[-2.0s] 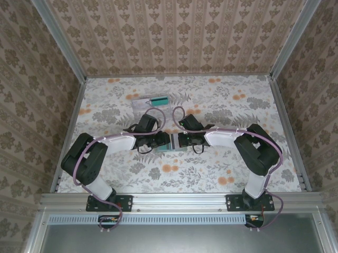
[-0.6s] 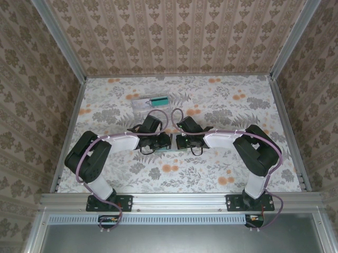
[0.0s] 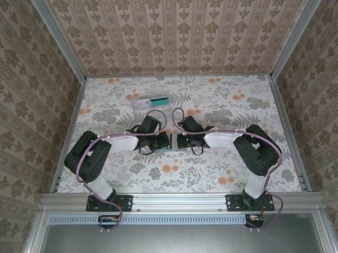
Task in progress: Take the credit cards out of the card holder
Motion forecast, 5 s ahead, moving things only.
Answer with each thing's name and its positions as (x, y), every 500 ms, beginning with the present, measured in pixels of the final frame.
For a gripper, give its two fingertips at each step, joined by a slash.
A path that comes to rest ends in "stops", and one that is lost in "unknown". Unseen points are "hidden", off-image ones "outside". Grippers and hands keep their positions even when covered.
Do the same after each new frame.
white card with black stripe: (174, 141) (168, 141) (160, 135) (149, 117) hidden hidden hidden hidden hidden hidden (141, 104)
robot's left gripper: (168, 144)/(168, 143) (161, 143)/(162, 143) (156, 141)/(156, 141) (144, 127)/(145, 127) (139, 114)/(139, 114) (141, 108)/(141, 108) (141, 109)/(141, 109) (139, 106)/(139, 106) (138, 102)/(139, 105) (138, 100)/(138, 102) (124, 86)/(136, 95)
robot's right gripper: (180, 142)/(180, 142) (180, 142)/(180, 142) (180, 142)/(180, 142) (181, 140)/(187, 139) (180, 136)/(196, 132) (182, 135)/(199, 132) (183, 134)/(200, 132) (183, 135)/(200, 133) (184, 135)/(201, 133) (184, 135)/(201, 133) (183, 137)/(197, 134)

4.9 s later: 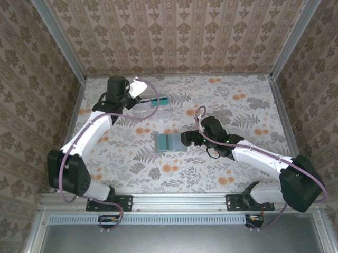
teal card with black stripe: (164, 142) (164, 142) (164, 142) (164, 142) (164, 142) (166, 142) (168, 141) (174, 141) stops
robot's left gripper: (128, 86)/(136, 95) (127, 116)/(138, 116) (149, 141)/(157, 138) (157, 145)/(164, 143) (158, 145)/(165, 143) (160, 145)/(168, 142) (168, 142)/(175, 139) (171, 139)/(178, 137) (158, 141)/(164, 139) (167, 144)/(171, 143) (168, 145)/(172, 143)
robot's right gripper: (183, 136)/(199, 133) (178, 139)/(182, 138) (183, 142)/(185, 141) (186, 144)/(188, 143) (186, 144)/(188, 143) (186, 144)/(188, 143) (186, 144)/(188, 143) (188, 143)/(191, 142) (185, 140)/(187, 140) (182, 140)/(183, 140) (180, 140)/(181, 140)

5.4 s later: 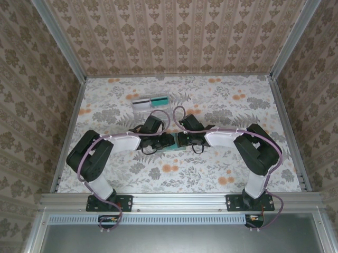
teal card with black stripe: (175, 141) (174, 141) (173, 141) (173, 141) (171, 141) (171, 141) (171, 141) (171, 141) (170, 141) (170, 141) (166, 141)
robot's left gripper: (169, 144)/(173, 143) (169, 145)/(173, 143) (164, 141)/(168, 140) (165, 142)/(169, 141) (165, 144)/(169, 143) (168, 145)/(169, 144) (167, 145)/(170, 143) (167, 144)/(169, 143) (167, 144)/(169, 143) (167, 144)/(167, 144) (162, 142)/(162, 142)

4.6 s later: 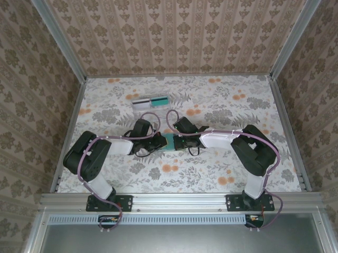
teal card with black stripe: (170, 141) (164, 140) (156, 135) (150, 119) (145, 105) hidden hidden hidden hidden hidden (159, 99)
robot's left gripper: (167, 143)/(167, 143) (161, 142)/(161, 142) (152, 140)/(152, 140) (143, 127)/(143, 127) (143, 110)/(143, 110) (157, 104)/(157, 104) (159, 102)/(159, 103) (158, 100)/(158, 100) (156, 100)/(157, 103) (154, 96)/(155, 99) (150, 89)/(153, 94)
robot's right gripper: (177, 143)/(178, 143) (177, 142)/(177, 142) (177, 142)/(177, 142) (178, 136)/(184, 134) (181, 136)/(198, 132) (189, 131)/(207, 129) (190, 130)/(207, 129) (190, 130)/(207, 129) (190, 130)/(207, 129) (189, 130)/(206, 130) (188, 131)/(205, 130)

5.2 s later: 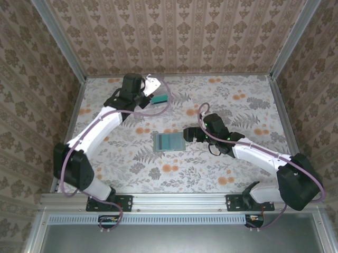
teal card with chip: (164, 142) (164, 142) (164, 142) (164, 142) (164, 142) (165, 141) (167, 141) (176, 141) stops
robot's left gripper: (144, 88)/(149, 93) (119, 110)/(138, 110) (141, 137)/(149, 135) (155, 144)/(156, 144) (156, 146)/(156, 146) (156, 146)/(156, 146) (152, 146)/(152, 145) (158, 144)/(160, 143) (165, 143)/(167, 142) (166, 143)/(168, 143) (167, 143)/(169, 143)
robot's right gripper: (186, 132)/(203, 130) (179, 138)/(187, 136) (178, 142)/(180, 142) (179, 144)/(182, 143) (176, 144)/(181, 143) (169, 143)/(175, 143) (162, 140)/(168, 140) (171, 139)/(175, 138) (182, 140)/(182, 140) stops

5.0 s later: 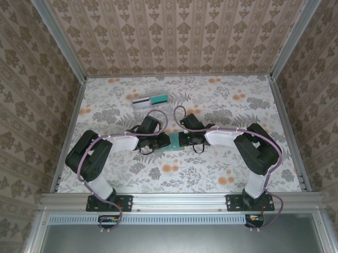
teal card with chip: (174, 141) (174, 141) (172, 141) (169, 141) (168, 141) (167, 142) (167, 142) (166, 142) (163, 141) (161, 128) (158, 115)
robot's left gripper: (167, 143)/(169, 143) (168, 143)/(170, 143) (168, 143)/(168, 143) (162, 143)/(162, 143) (163, 143)/(163, 143) (163, 144)/(163, 144) (163, 144)/(167, 143) (165, 144)/(166, 144) (161, 142)/(161, 142) (154, 142)/(155, 142) (153, 123)/(153, 123)
robot's right gripper: (181, 141)/(181, 141) (181, 141)/(181, 141) (181, 141)/(181, 141) (181, 141)/(181, 141) (174, 140)/(175, 140) (174, 142)/(174, 141) (174, 142)/(174, 141) (174, 142)/(174, 141) (174, 141)/(177, 141) (174, 139)/(180, 138) (183, 135)/(197, 132)

